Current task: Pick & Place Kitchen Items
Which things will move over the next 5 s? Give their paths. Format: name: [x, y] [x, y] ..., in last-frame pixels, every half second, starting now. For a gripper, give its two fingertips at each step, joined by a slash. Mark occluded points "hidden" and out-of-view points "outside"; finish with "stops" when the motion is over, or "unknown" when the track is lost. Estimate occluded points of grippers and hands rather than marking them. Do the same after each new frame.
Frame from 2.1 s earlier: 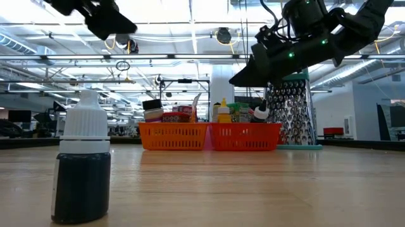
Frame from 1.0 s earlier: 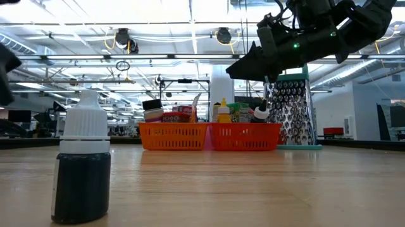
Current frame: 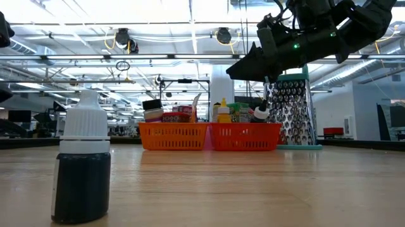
small dark bottle: hidden hidden hidden [164, 71] [198, 59] [214, 78] [221, 93] [224, 102] hidden hidden hidden
robot's left gripper: outside outside [107, 103]/[104, 100] [177, 72]/[178, 68] [203, 58]/[205, 55] [221, 80]/[223, 78] [229, 98]/[231, 96] [228, 102]/[230, 100] [226, 103]/[232, 99] [225, 90]/[229, 85] [198, 66]/[194, 55]

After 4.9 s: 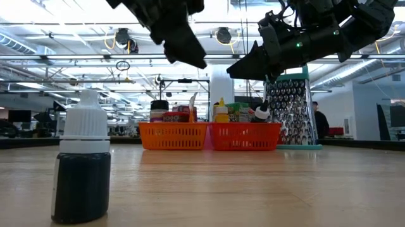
dark dropper bottle with white cap: [82, 158] [82, 158] [82, 158] [82, 158] [82, 158] [82, 158] [115, 155] [153, 107] [187, 53] [204, 62] [217, 74]
robot's left gripper: [205, 68]/[203, 58] [176, 34]/[160, 12] outside [122, 23]/outside [122, 85]/[65, 50] [128, 151]/[73, 142] [132, 154]/[123, 152] [161, 118]/[156, 116] [196, 40]/[195, 37] [208, 66]/[209, 65] [222, 71]/[223, 70]

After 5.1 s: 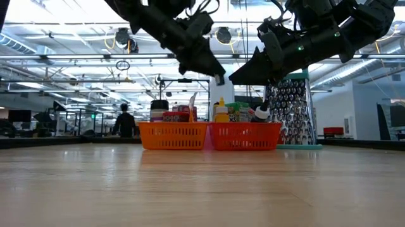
dark dropper bottle with white cap: [219, 76] [224, 97] [224, 99] [222, 108] hidden hidden hidden hidden hidden hidden hidden
robot's left gripper: [223, 75]/[224, 74] [227, 96]/[228, 95] [228, 96]/[230, 94] [226, 97]/[229, 95] [222, 98]/[228, 94] [196, 84]/[198, 78] [139, 81]/[141, 75] [57, 69]/[63, 57] outside outside outside
robot's right gripper: [232, 79]/[235, 82] [232, 80]/[235, 84] [232, 80]/[235, 83] [232, 80]/[235, 83] [232, 80]/[235, 84] [232, 81]/[235, 84] [233, 82]/[236, 85] [233, 83]/[236, 86] [233, 83]/[236, 86] [235, 87]/[238, 90] [235, 87]/[238, 90]

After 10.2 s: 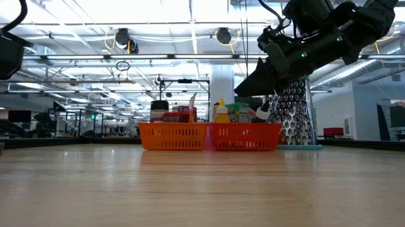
blue cereal box: [0, 149] [7, 136] [53, 90] [125, 70] [154, 63] [173, 70] [186, 86] [190, 101] [191, 109] [187, 114] [181, 115]
robot's left gripper: outside outside [72, 74]/[72, 74] [135, 52]/[135, 52] [160, 43]/[160, 43] [177, 49]/[177, 48] [188, 75]/[188, 75] [190, 85]/[190, 85] [186, 88]/[190, 87] [187, 88]/[192, 86] [175, 76]/[180, 75]
robot's right gripper: [237, 91]/[240, 94] [237, 91]/[240, 94] [237, 91]/[240, 94] [237, 91]/[240, 94] [236, 88]/[238, 91] [234, 86]/[237, 89] [234, 86]/[237, 89] [234, 86]/[237, 89] [234, 86]/[237, 89] [234, 86]/[237, 89] [248, 65]/[250, 69]

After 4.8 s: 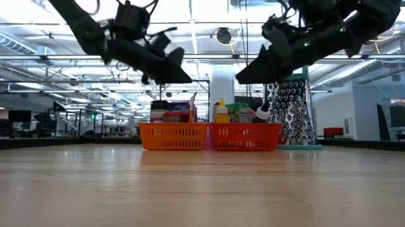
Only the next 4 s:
robot's left gripper: [186, 81]/[192, 79] [146, 52]/[147, 47] [109, 62]/[106, 56] [84, 73]/[83, 66] [77, 73]/[74, 64] stops
robot's right gripper: [237, 77]/[240, 81] [275, 53]/[275, 60] [302, 52]/[300, 58] [318, 52]/[316, 59] [317, 73]/[314, 75] [316, 69]/[312, 71] stops

